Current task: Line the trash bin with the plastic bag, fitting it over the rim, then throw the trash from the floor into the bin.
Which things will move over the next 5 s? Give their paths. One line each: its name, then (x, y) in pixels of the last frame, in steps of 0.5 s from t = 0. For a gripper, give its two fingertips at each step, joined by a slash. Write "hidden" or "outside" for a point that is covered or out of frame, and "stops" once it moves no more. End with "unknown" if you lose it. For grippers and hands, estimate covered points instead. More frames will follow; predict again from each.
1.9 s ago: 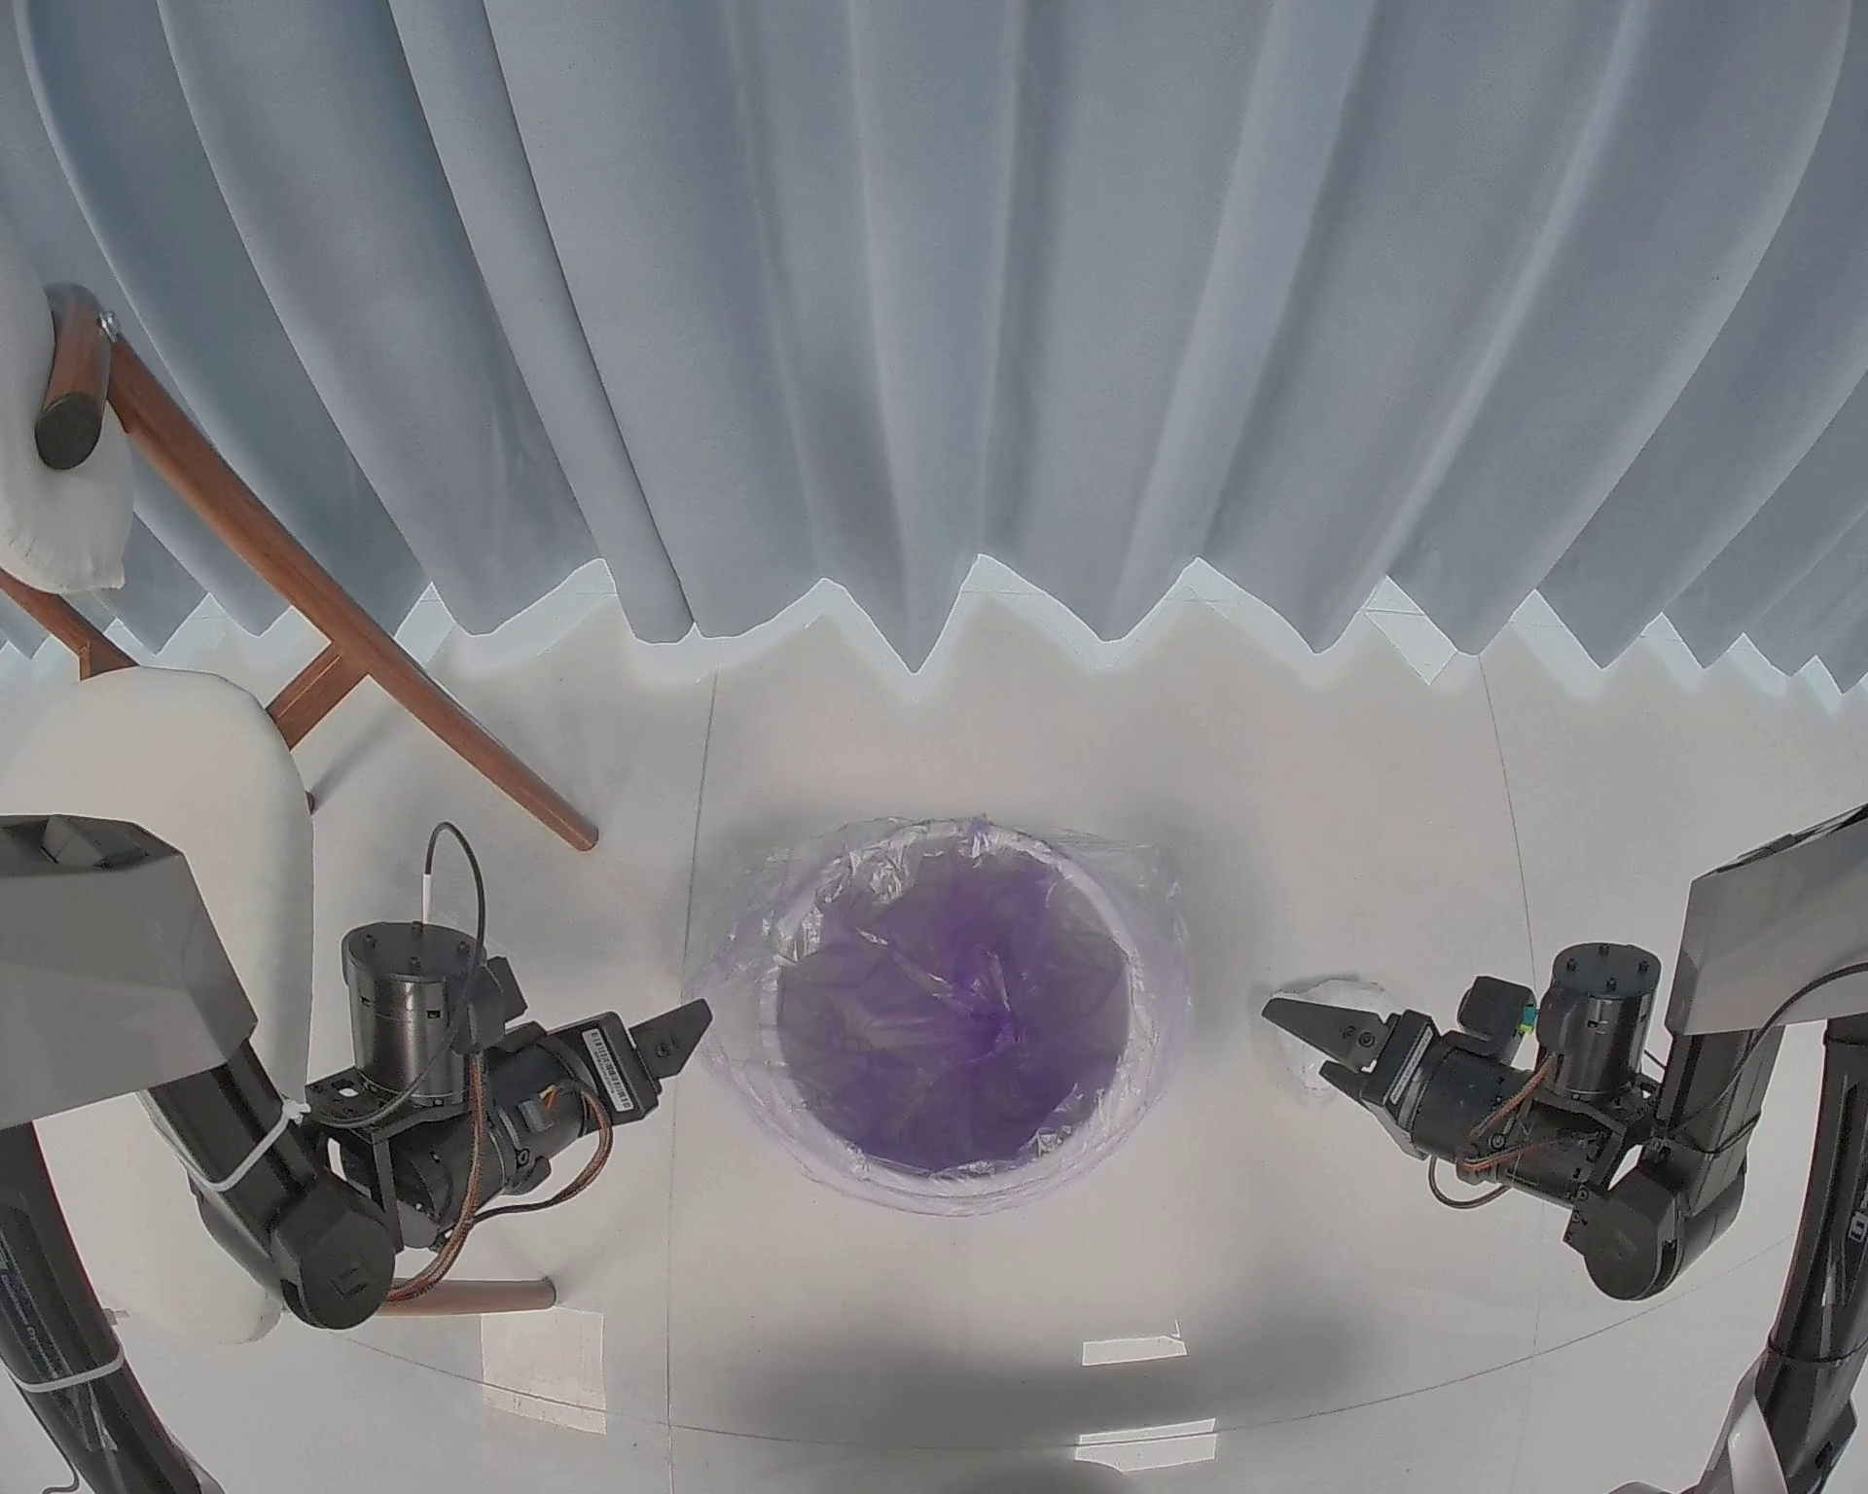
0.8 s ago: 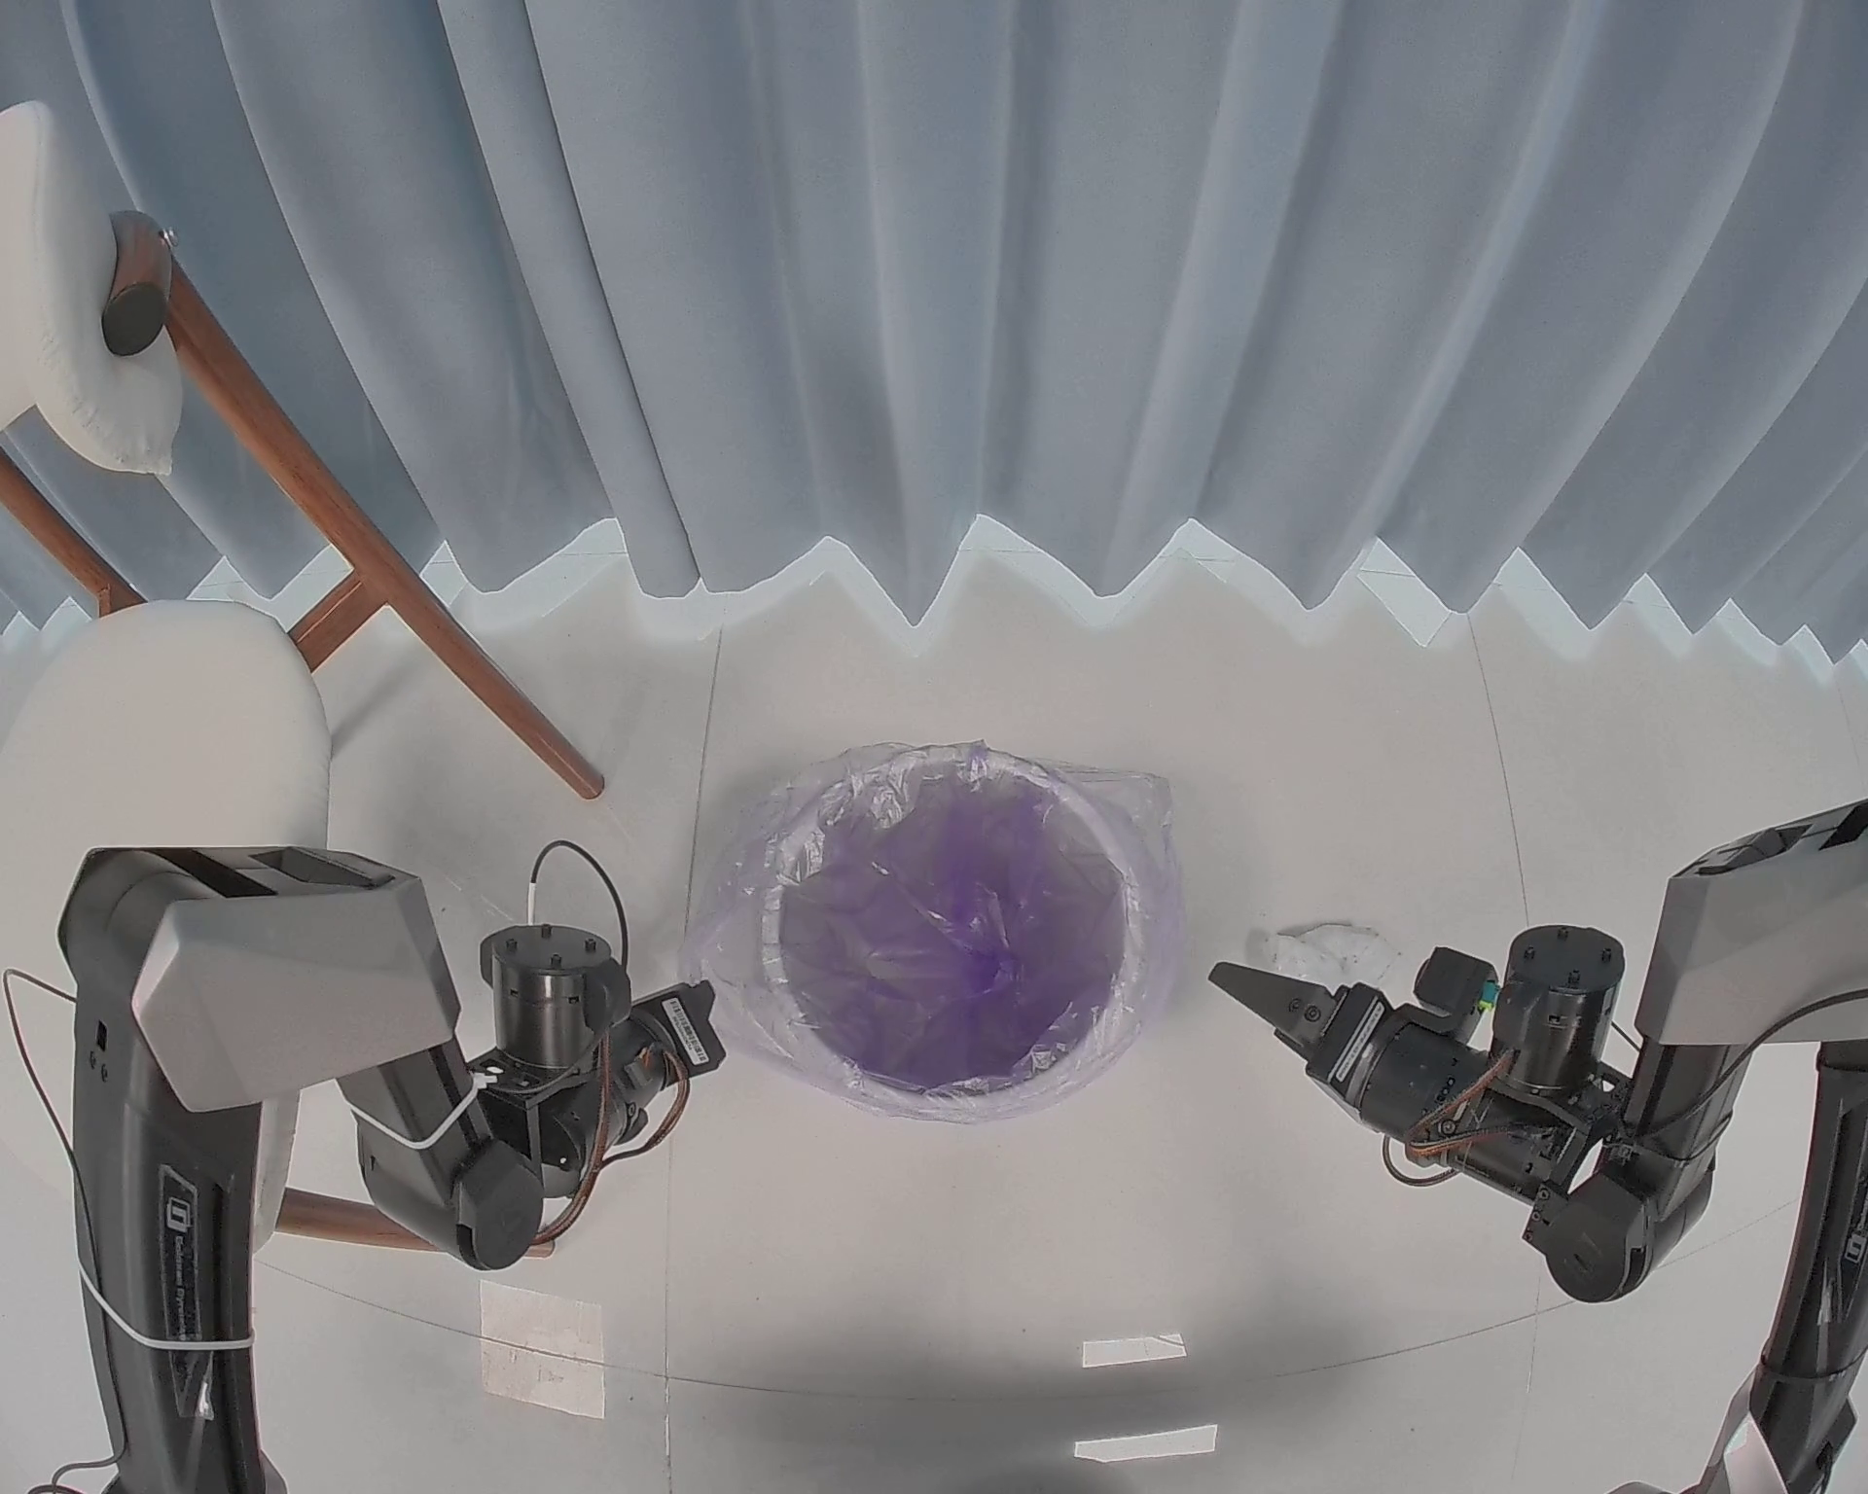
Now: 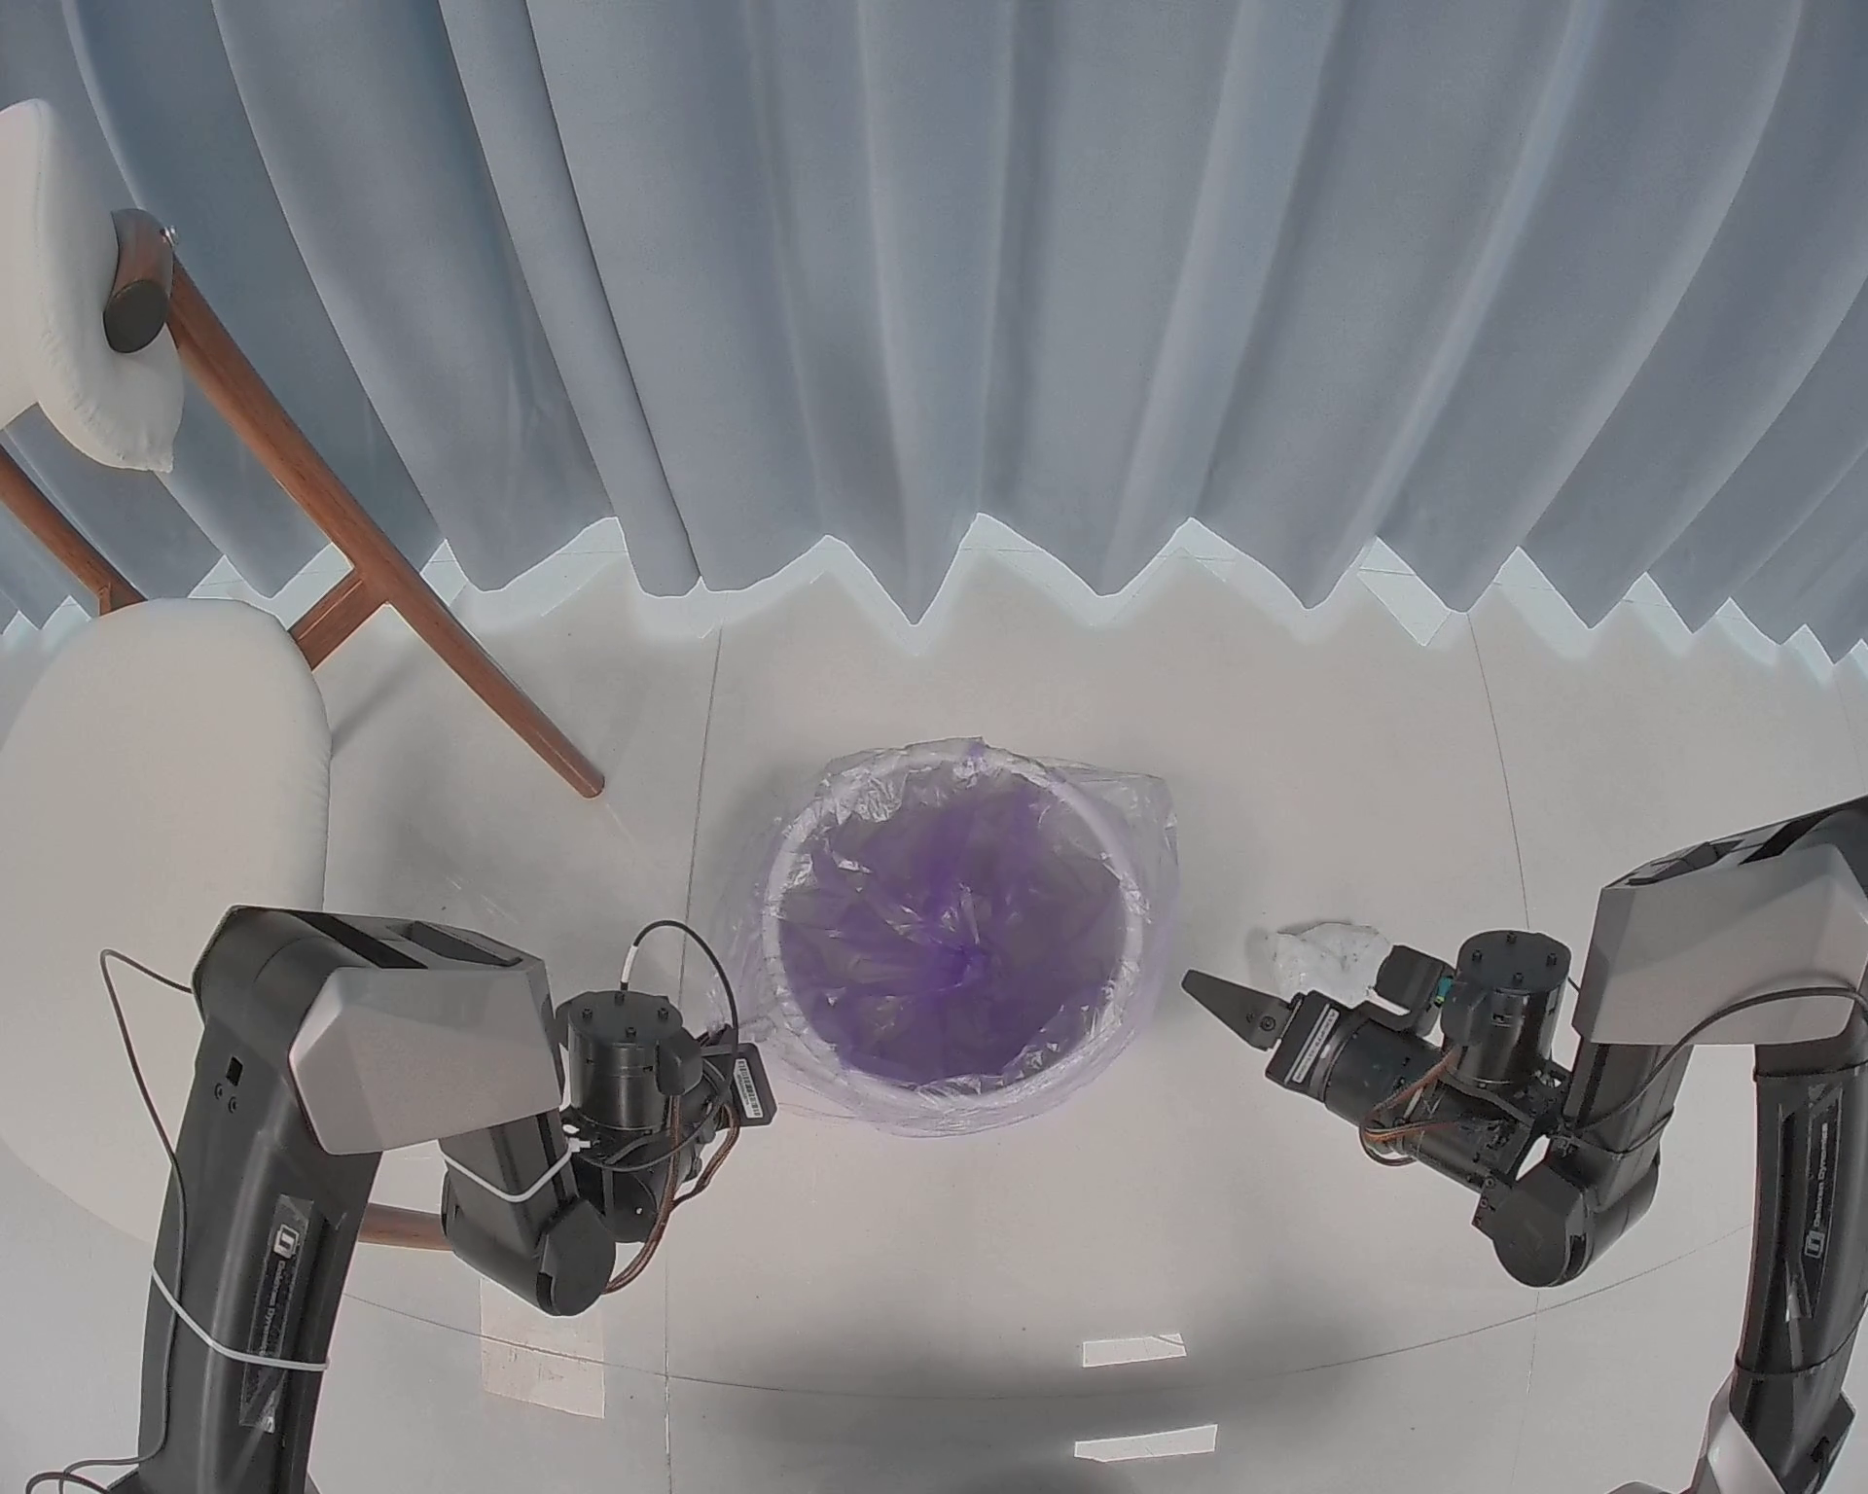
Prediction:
robot's left gripper: (719, 1035)/(726, 1034) (703, 1071)/(732, 1069) (596, 1015)/(730, 993) (522, 1003)/(656, 969) (514, 1003)/(649, 967) (513, 1004)/(649, 970) (535, 1028)/(676, 999) (531, 1037)/(667, 1005) (612, 1055)/(727, 1013) (672, 1058)/(763, 1026) (731, 1062)/(737, 1061)
robot's right gripper: (1195, 989)/(1273, 1023) (1173, 961)/(1250, 995) (1156, 918)/(1232, 959) (1175, 959)/(1180, 961) (1168, 1022)/(1173, 1024) (1154, 1070)/(1159, 1071) (1162, 1048)/(1169, 1049) (1174, 1020)/(1272, 1046) (1301, 901)/(1387, 950) (1315, 902)/(1400, 953) (1314, 915)/(1399, 964)

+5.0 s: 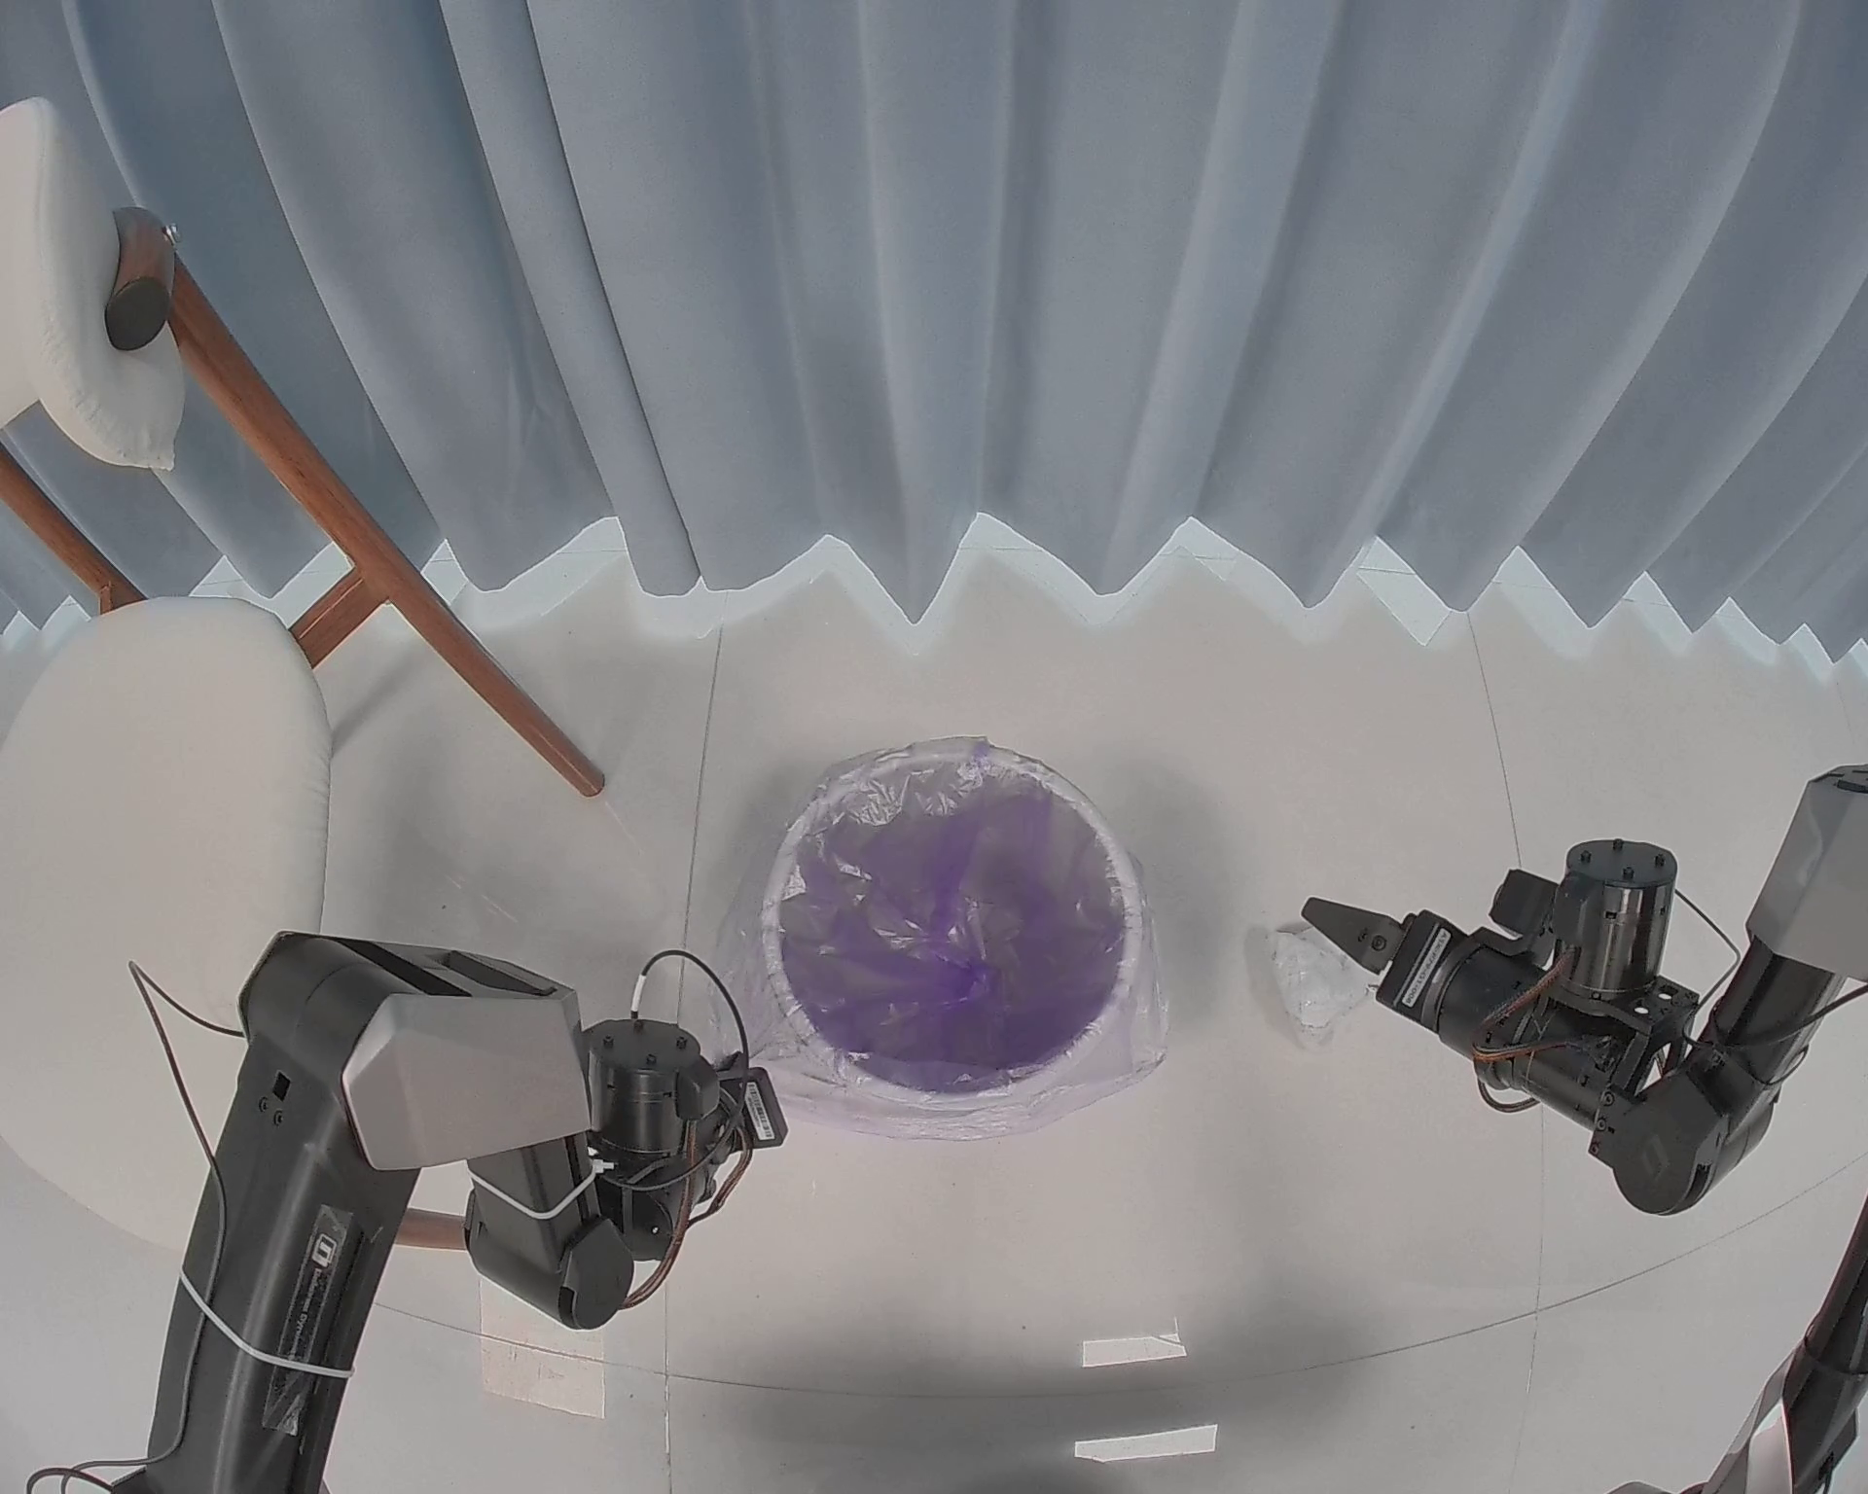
round trash bin: (952, 931) (952, 931) (952, 931) (952, 931) (952, 931) (952, 931) (952, 931) (952, 931) (963, 955) (982, 996) (1000, 1036)
purple plastic bag: (943, 943) (943, 943) (943, 943) (943, 943) (943, 943) (943, 943) (943, 943) (943, 943) (955, 966) (974, 1004) (994, 1043)
robot's left gripper: (731, 1062)/(737, 1061) (715, 1061)/(761, 1057) (627, 1061)/(762, 1053) (457, 982)/(602, 966) (312, 931)/(432, 887) (256, 951)/(362, 889) (212, 968)/(306, 892) (206, 966)/(299, 890) (184, 965)/(275, 882) stops
robot's right gripper: (1314, 915)/(1399, 964) (1313, 933)/(1400, 982) (1330, 945)/(1415, 992) (1378, 884)/(1459, 934) (1442, 867)/(1517, 926) (1290, 838)/(1395, 919) (1055, 964)/(1187, 1016) (1031, 993)/(1160, 1039) (1031, 1008)/(1116, 1038) (1087, 980)/(1105, 979) (1090, 911)/(1103, 900)

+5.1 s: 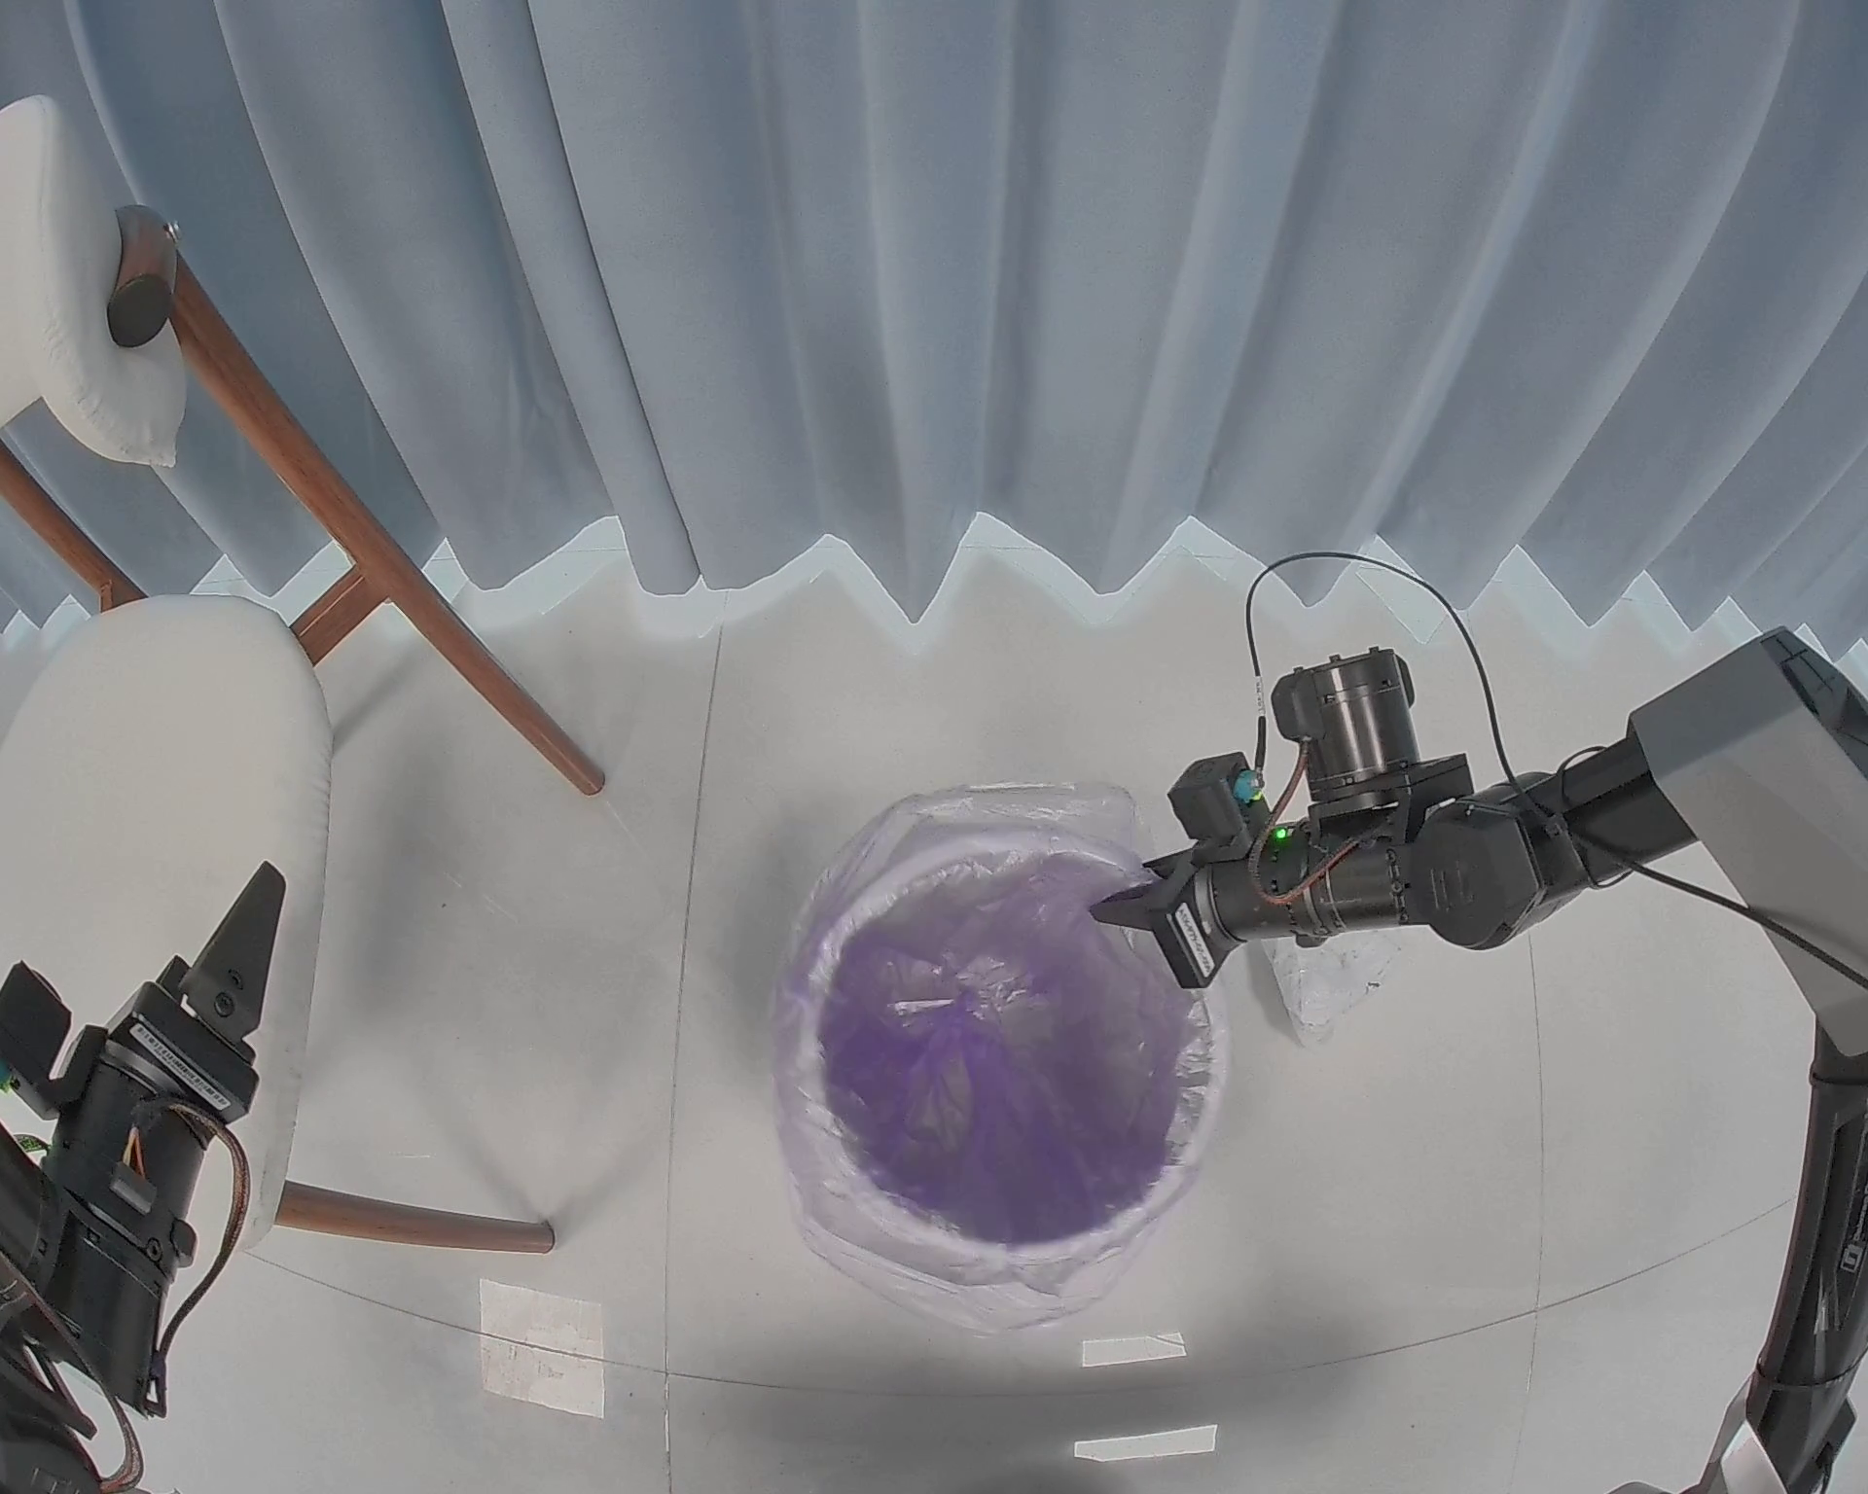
round trash bin: (1004, 1045) (1000, 1044) (996, 1043) (996, 1033) (1012, 989) stops
purple plastic bag: (998, 1050) (996, 1043) (994, 1036) (996, 1026) (1012, 1005) stops
robot's left gripper: (182, 964)/(271, 881) (178, 963)/(266, 878) (179, 964)/(267, 880) (182, 964)/(270, 880) (213, 963)/(300, 884) (376, 1026)/(484, 1005) (570, 1137)/(699, 1104) (660, 1121)/(793, 1106) (698, 1080)/(822, 1075) (755, 1069)/(791, 1067) (758, 1064)/(764, 1065)
robot's right gripper: (1098, 911)/(1109, 897) (1124, 949)/(1128, 931) (1077, 928)/(1083, 911) (1028, 962)/(1070, 873) (1056, 846)/(1121, 743) (1112, 680)/(1192, 593) (1285, 590)/(1371, 539) (1360, 513)/(1442, 477) (1376, 494)/(1457, 462) stops

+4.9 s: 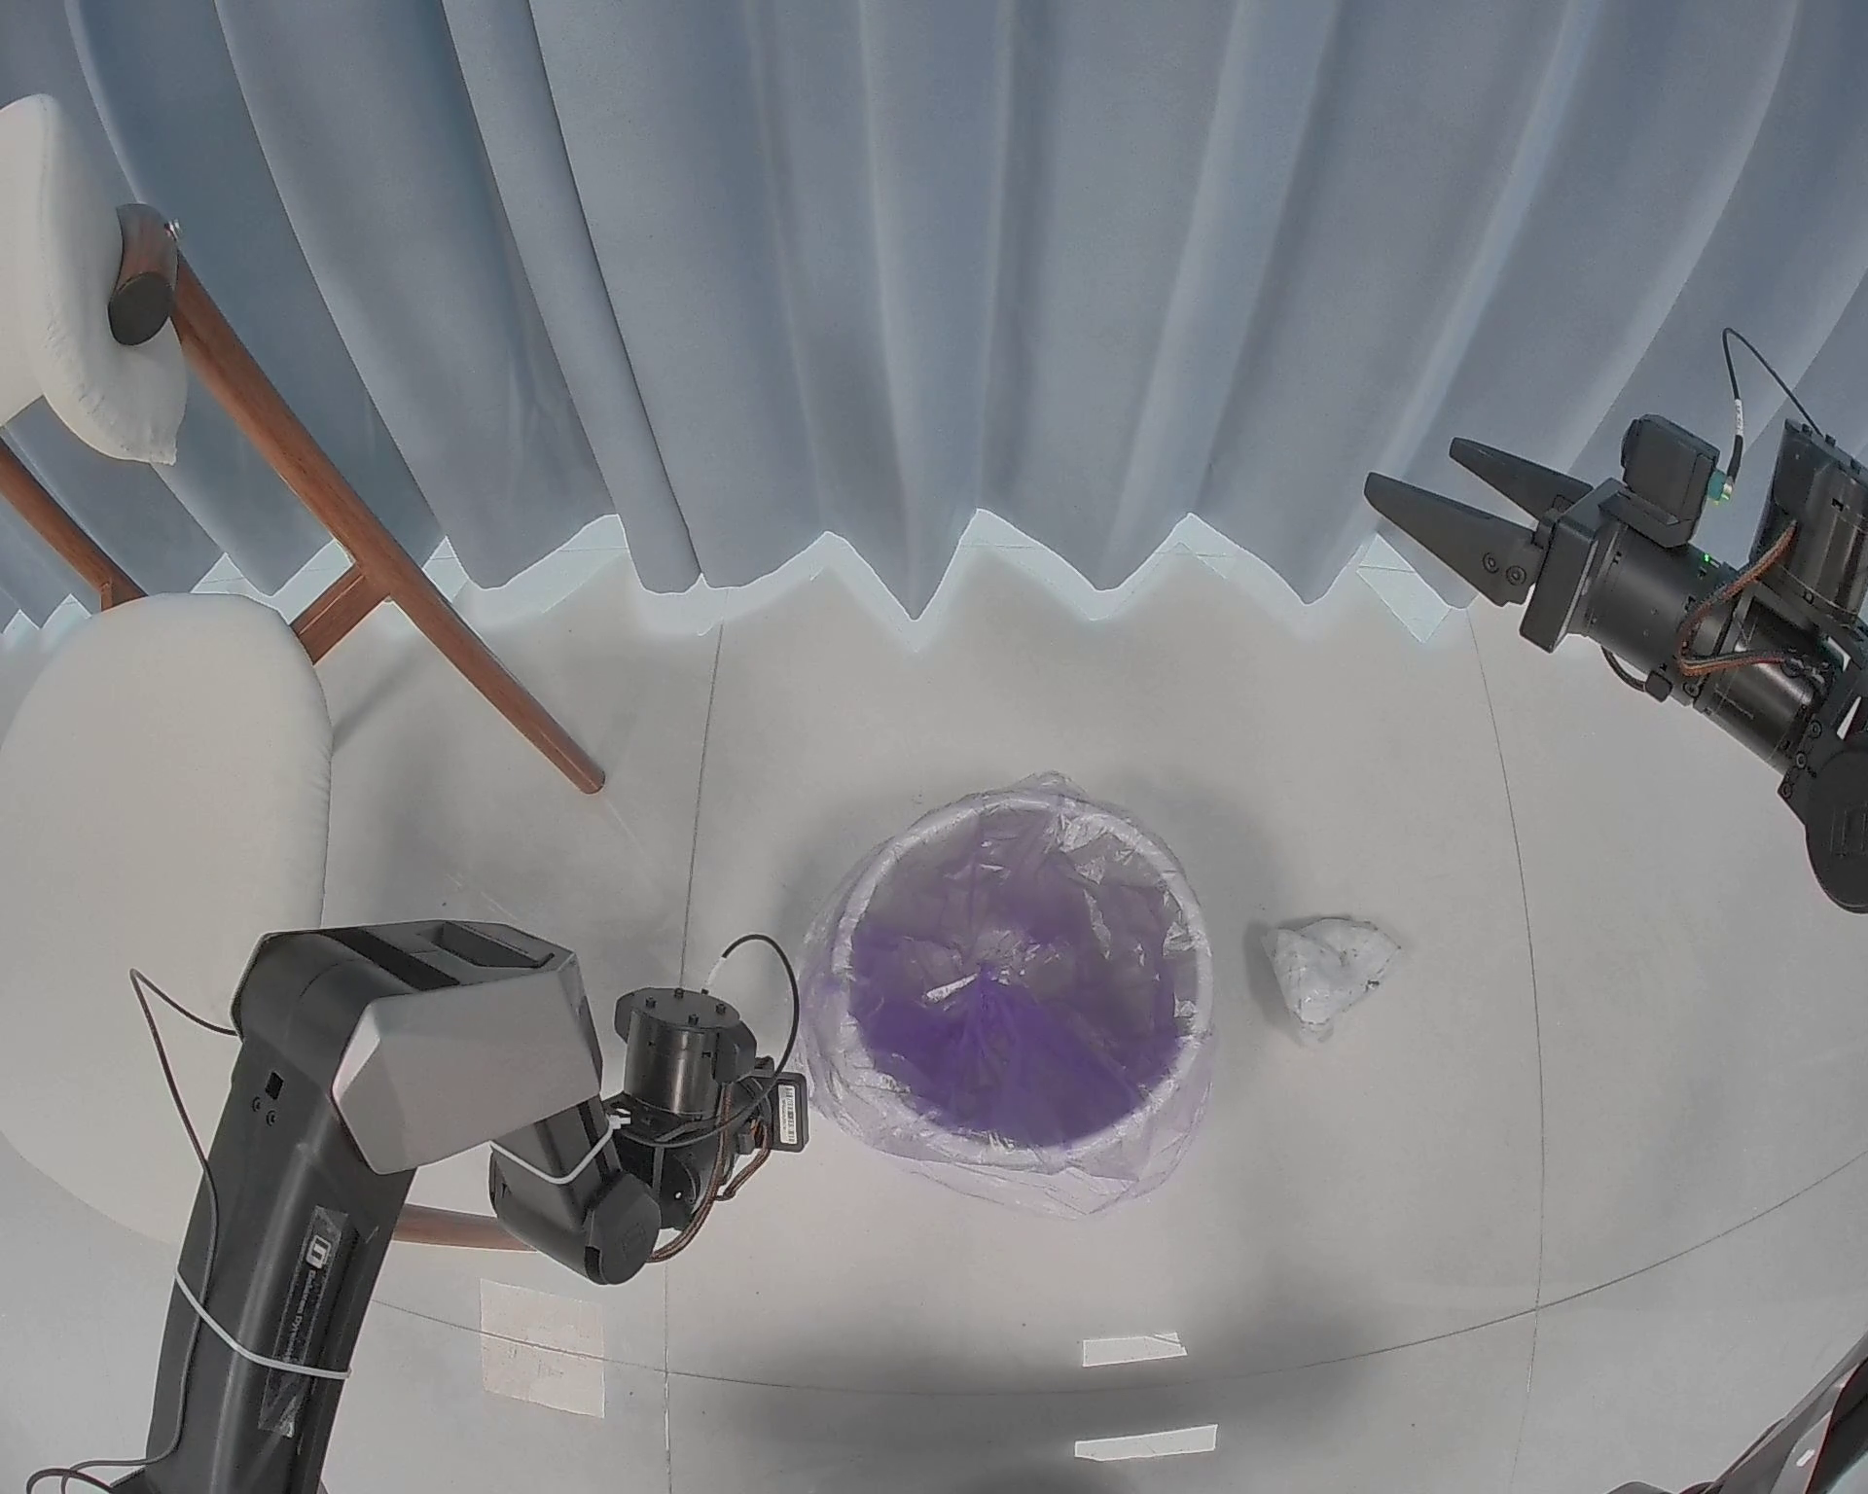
crumpled white trash: (1325, 975) (1325, 975) (1325, 975) (1325, 975) (1325, 975) (1325, 975) (1325, 975) (1348, 944) (1378, 905) (1407, 867) (1345, 844)
robot's left gripper: (759, 1063)/(765, 1064) (768, 1029)/(773, 1030) (703, 994)/(710, 994) (528, 836)/(536, 835) (331, 739)/(338, 738) (269, 758)/(274, 757) (262, 707)/(268, 706) (286, 721)/(293, 720) (291, 734)/(297, 733) (289, 728)/(296, 728) (240, 703)/(247, 702)
robot's right gripper: (1378, 496)/(1459, 464) (1384, 489)/(1464, 458) (1411, 573)/(1498, 559) (1472, 787)/(1565, 790) (1444, 976)/(1535, 987) (1371, 954)/(1459, 969) (1331, 944)/(1416, 964) (1303, 962)/(1387, 981) (1329, 955)/(1341, 958) (1392, 844)/(1405, 848) (1394, 754)/(1409, 755)

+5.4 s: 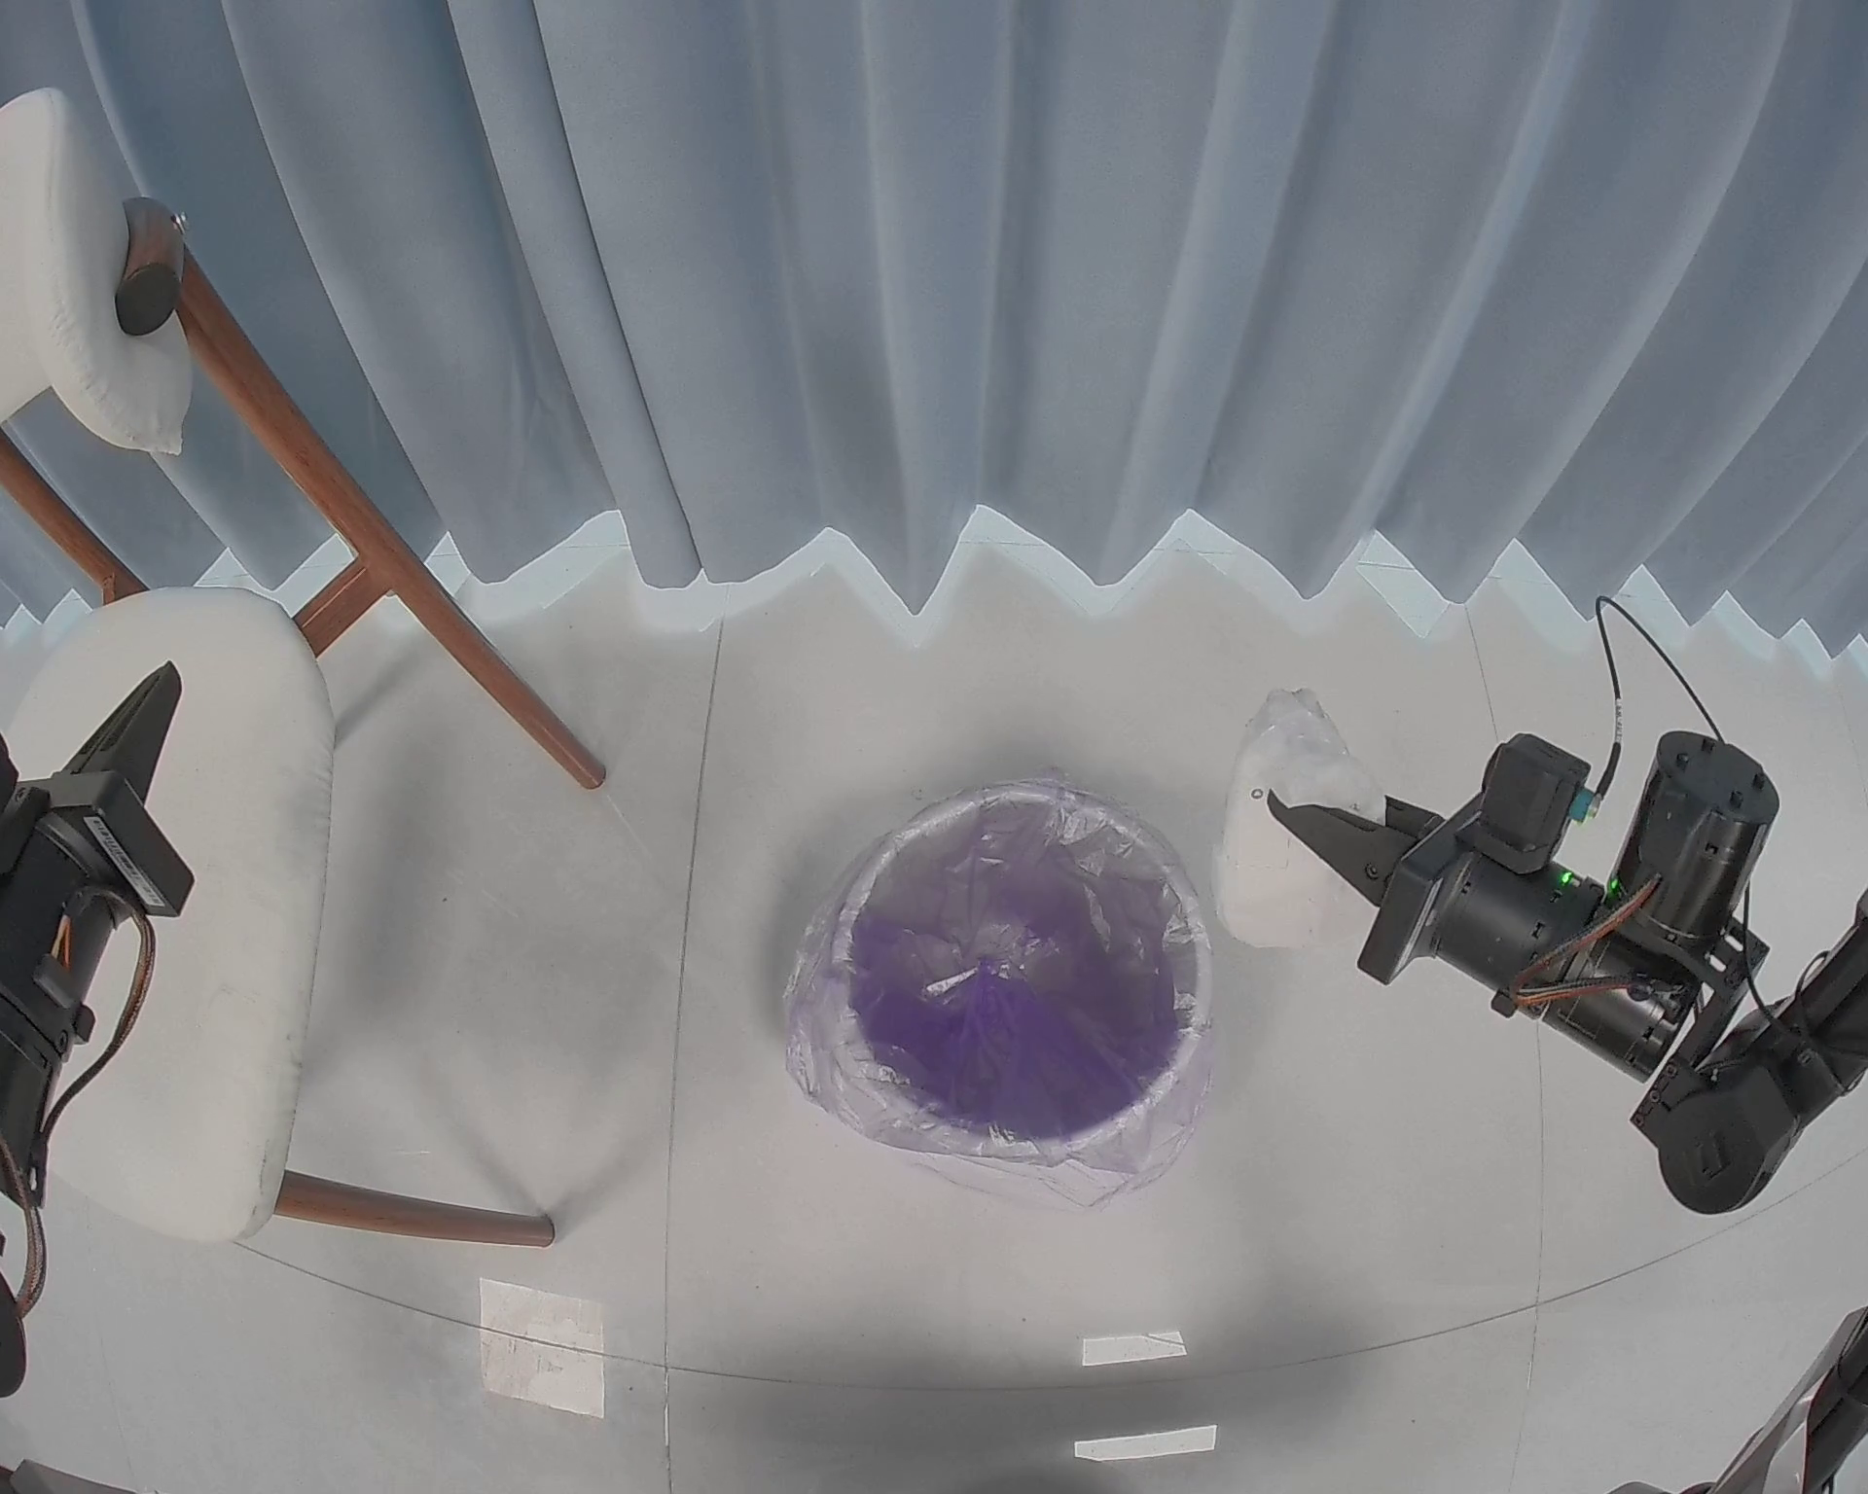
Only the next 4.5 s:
crumpled white trash: (1296, 826) (1225, 852) (1126, 906) (1060, 927) (1036, 947) (1002, 992) (989, 1007) stops
robot's left gripper: (165, 681)/(171, 679) (63, 788)/(69, 787) (80, 1025)/(86, 1026) (143, 1269)/(149, 1271) (120, 1263)/(126, 1265) (109, 1262)/(115, 1265) (100, 1260)/(106, 1262) (99, 1259)/(106, 1262) (93, 1257)/(99, 1259) (121, 1270)/(127, 1273)
robot's right gripper: (1282, 803)/(1299, 795) (1204, 861)/(1221, 848) (1099, 912)/(1116, 899) (1034, 924)/(1052, 911) (1018, 939)/(1036, 928) (986, 943)/(1099, 874) (1237, 801)/(1354, 733) (1716, 793)/(1795, 745) (1758, 1140)/(1850, 1067) (1758, 1247)/(1856, 1185)

